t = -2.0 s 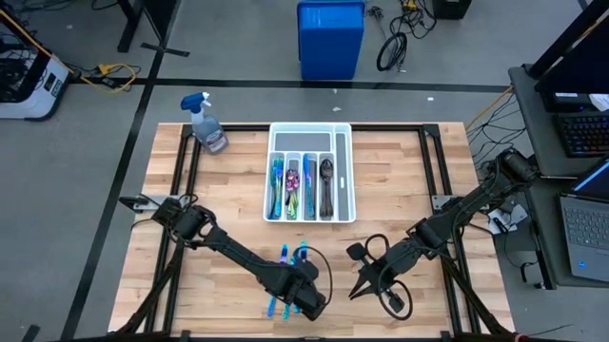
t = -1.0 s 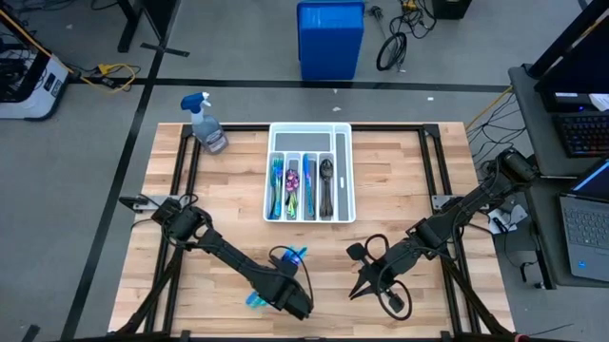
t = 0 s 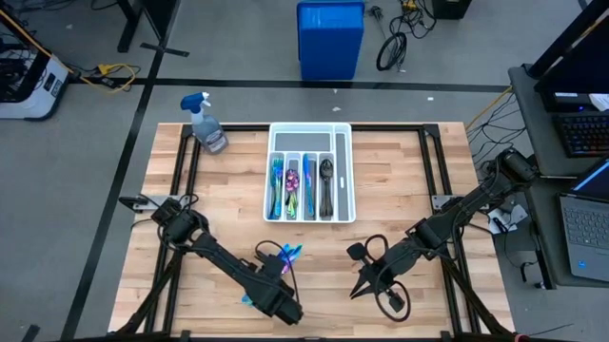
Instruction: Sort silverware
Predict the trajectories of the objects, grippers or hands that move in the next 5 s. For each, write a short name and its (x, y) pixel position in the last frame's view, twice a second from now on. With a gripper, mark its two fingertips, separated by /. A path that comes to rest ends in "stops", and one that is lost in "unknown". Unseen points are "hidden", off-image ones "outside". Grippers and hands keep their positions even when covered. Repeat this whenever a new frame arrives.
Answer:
robot's left gripper: (255, 274)/(268, 282) (254, 277)/(266, 288) (259, 273)/(265, 281) (261, 277)/(263, 280) (260, 275)/(260, 275) (263, 273)/(263, 273) (262, 274)/(262, 274) (260, 264)/(260, 264) (257, 271)/(257, 271) (255, 280)/(255, 280) (259, 285)/(261, 289)
robot's right gripper: (351, 297)/(351, 297) (351, 296)/(351, 296) (349, 294)/(349, 294) (349, 294)/(349, 294) (349, 294)/(349, 294) (349, 295)/(349, 295) (347, 292)/(347, 292) (332, 270)/(332, 270) (313, 248)/(313, 248) (290, 248)/(290, 248) (288, 251)/(288, 251)

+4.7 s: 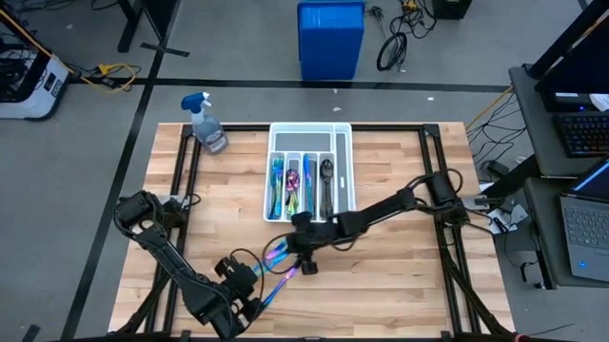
robot's right gripper: (286, 250)/(286, 250) (289, 249)/(289, 249) (291, 257)/(291, 257) (294, 261)/(294, 261) stops

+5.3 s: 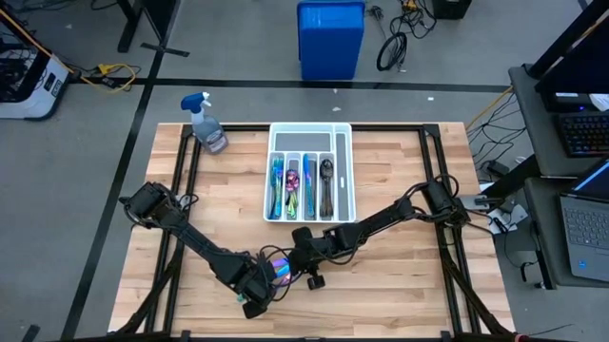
robot's left gripper: (254, 289)/(254, 289) (254, 289)/(254, 289) (258, 290)/(258, 290) (246, 296)/(249, 303) (245, 294)/(250, 305) (246, 292)/(249, 297) stops

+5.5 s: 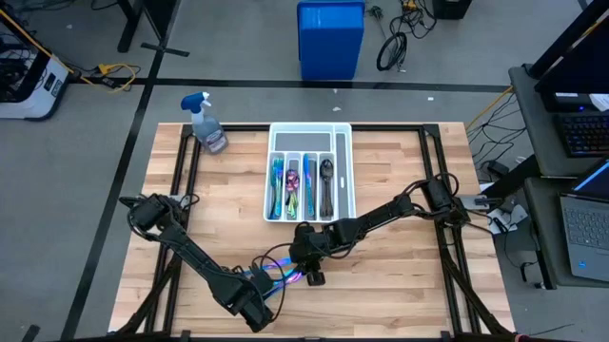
robot's left gripper: (254, 299)/(255, 301) (253, 289)/(256, 295) (249, 284)/(250, 285) (247, 282)/(247, 283) (247, 282)/(247, 282) (257, 286)/(257, 286) (258, 284)/(258, 284) (263, 283)/(263, 283) (254, 272)/(258, 281) (252, 273)/(257, 283) (256, 279)/(257, 284)
robot's right gripper: (297, 269)/(296, 263) (297, 273)/(296, 267) (297, 274)/(296, 268) (297, 275)/(296, 269) (298, 276)/(296, 270) (298, 280)/(296, 274) stops

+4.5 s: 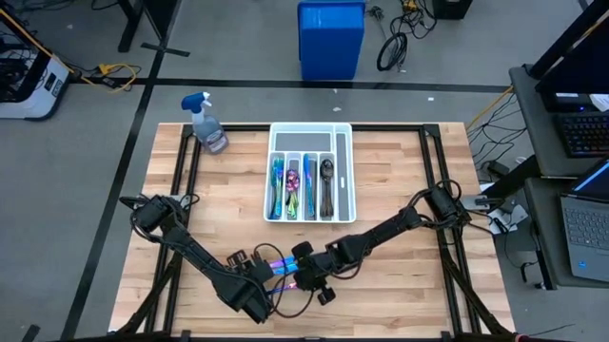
robot's left gripper: (252, 273)/(257, 283) (256, 279)/(257, 284) (257, 280)/(258, 281) (255, 274)/(256, 274) (249, 267)/(249, 268) (247, 267)/(249, 271) (244, 252)/(251, 268) (258, 248)/(266, 266) (270, 265)/(275, 283) (249, 229)/(256, 247) (249, 246)/(254, 262)
robot's right gripper: (300, 285)/(297, 279) (298, 281)/(296, 275) (292, 277)/(290, 271) (290, 276)/(288, 270) (290, 276)/(288, 270) (292, 277)/(289, 269) (293, 281)/(289, 270) (302, 273)/(297, 262) (314, 275)/(309, 264) (319, 280)/(313, 269) (323, 276)/(318, 264)

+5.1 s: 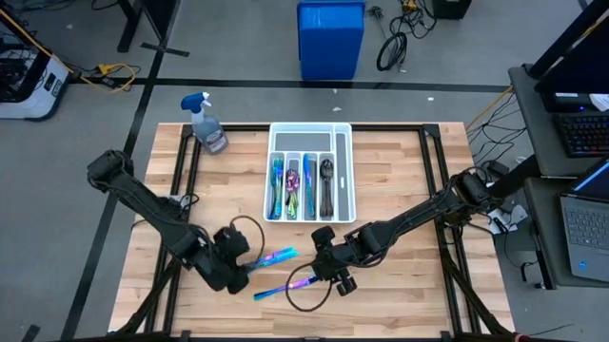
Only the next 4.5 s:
robot's left gripper: (248, 253)/(254, 269) (248, 272)/(253, 288) (245, 259)/(251, 275) (249, 255)/(253, 271) (248, 254)/(253, 269) (249, 257)/(250, 262) (252, 260)/(252, 260) (253, 259)/(253, 259) (256, 260)/(256, 260) (258, 261)/(258, 261)

